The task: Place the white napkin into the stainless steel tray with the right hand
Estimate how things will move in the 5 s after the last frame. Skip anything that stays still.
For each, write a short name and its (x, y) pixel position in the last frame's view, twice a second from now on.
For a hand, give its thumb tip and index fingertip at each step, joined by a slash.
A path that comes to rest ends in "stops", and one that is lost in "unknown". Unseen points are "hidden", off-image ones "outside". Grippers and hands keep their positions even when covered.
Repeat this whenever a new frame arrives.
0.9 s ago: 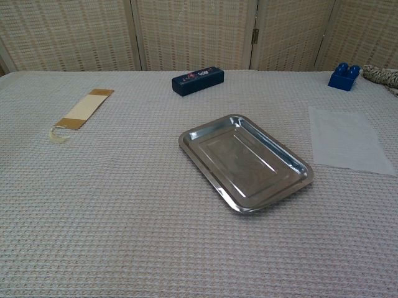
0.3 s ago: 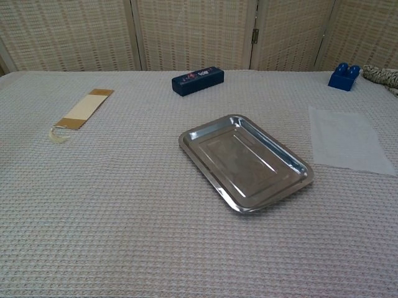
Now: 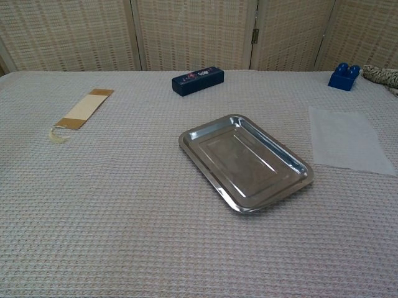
white paper napkin: (346, 140) (346, 140) (346, 140) (343, 137) (341, 139) (344, 142) (343, 130) (332, 114) (294, 112) (249, 109) (244, 126)
right robot hand: outside (397, 176)/(394, 138) (383, 176)/(364, 147) (377, 173)/(364, 155) (376, 172)/(366, 158) (383, 171)/(390, 168) (389, 138)/(396, 136) (357, 108)/(364, 105) (295, 92)/(303, 88) (258, 63)/(265, 61) (280, 96)/(288, 93)

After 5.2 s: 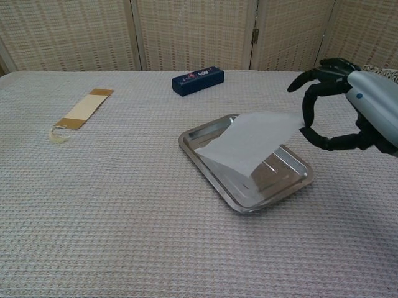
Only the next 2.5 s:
white paper napkin: (250, 141) (257, 166) (250, 163) (246, 161) (249, 160) (245, 164)
right robot hand: (301, 129)/(308, 125) (312, 165)/(318, 161) (304, 165)/(308, 161) (298, 164)/(303, 160) (300, 164)/(276, 107) (298, 172)/(271, 110)

